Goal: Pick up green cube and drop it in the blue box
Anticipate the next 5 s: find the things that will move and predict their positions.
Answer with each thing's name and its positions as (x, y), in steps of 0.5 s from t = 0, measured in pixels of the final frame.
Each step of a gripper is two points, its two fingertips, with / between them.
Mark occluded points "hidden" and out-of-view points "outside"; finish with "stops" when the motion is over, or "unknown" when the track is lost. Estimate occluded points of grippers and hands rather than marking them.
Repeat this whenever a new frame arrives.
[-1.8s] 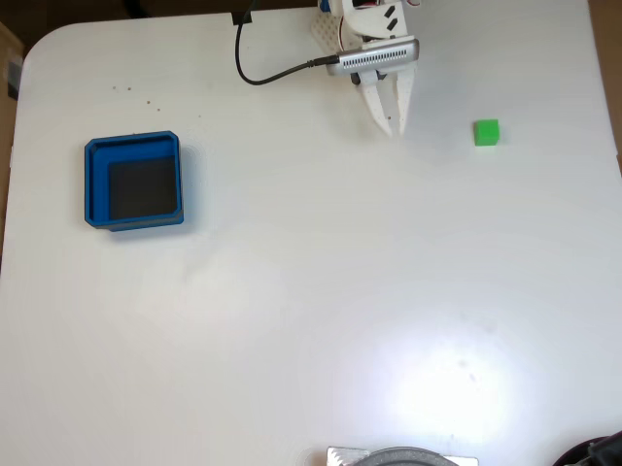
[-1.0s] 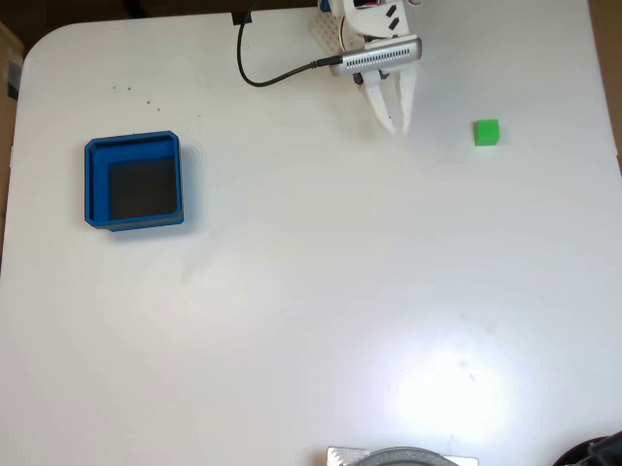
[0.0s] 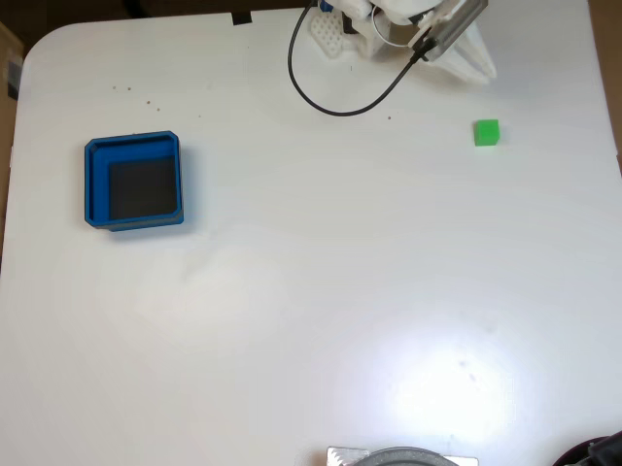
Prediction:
gripper: (493, 79)/(492, 80) (504, 64)/(503, 65) (509, 61)/(508, 63) (502, 67)/(501, 68) (494, 70)/(493, 71) (504, 83)/(503, 85) (512, 91)/(510, 92) (502, 104)/(500, 105) (501, 106)/(499, 106) (500, 106)/(498, 107) (492, 112)/(478, 118)

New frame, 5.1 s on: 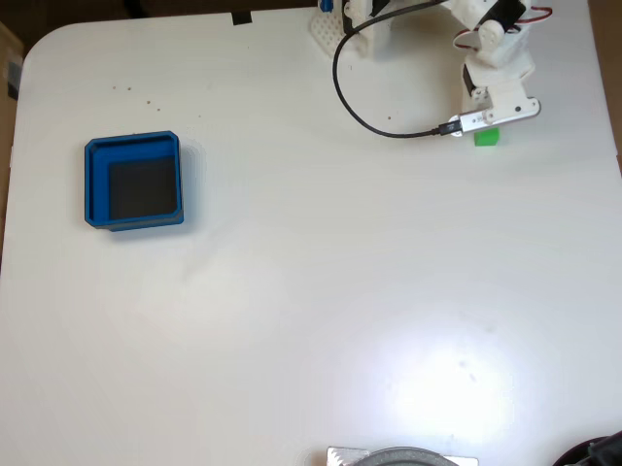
green cube: (486, 132) (486, 132) (486, 132) (490, 133) (490, 133) (492, 134) (492, 134) (493, 134) (495, 133) (488, 133) (468, 131)
gripper: (490, 113)/(477, 119) (491, 114)/(471, 123) (510, 111)/(489, 122) (510, 119)/(489, 129) (507, 122)/(486, 132) (510, 128)/(489, 138) (508, 133)/(487, 142) (509, 134)/(489, 143) (510, 133)/(499, 139) (509, 133)/(498, 138) (512, 111)/(502, 118)

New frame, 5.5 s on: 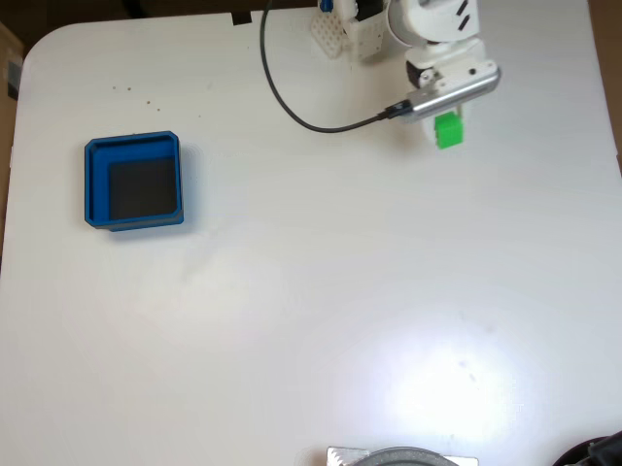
green cube: (448, 130) (287, 139) (214, 103) (182, 122) (150, 140) (124, 155) (125, 156) (141, 175) (146, 183) (147, 187) (148, 187)
gripper: (452, 136)/(440, 141) (291, 147)/(278, 144) (224, 119)/(214, 111) (198, 136)/(188, 129) (138, 159)/(131, 150) (131, 170)/(123, 161) (131, 170)/(124, 161) (131, 170)/(123, 160) (131, 171)/(121, 158) (131, 171)/(120, 157) (106, 143)/(88, 122)

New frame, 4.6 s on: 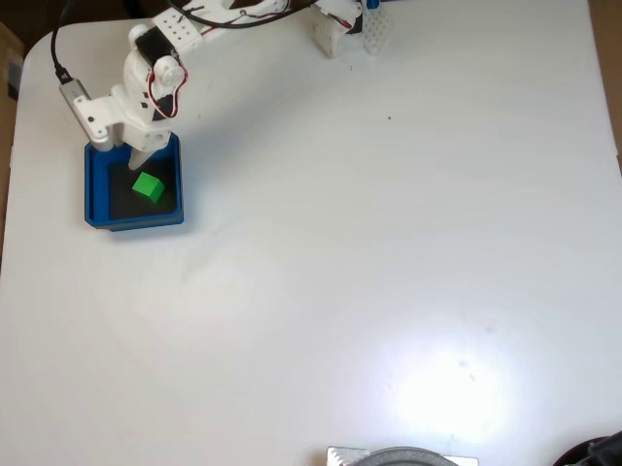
gripper: (130, 169)/(116, 154) (102, 134)/(81, 110) (147, 94)/(124, 68) (206, 67)/(183, 43) (232, 62)/(220, 50) (245, 67)/(243, 65) (252, 82)/(250, 81) (247, 107)/(245, 106) (339, 140)/(336, 140) (394, 137)/(392, 137) (397, 136)/(394, 137)

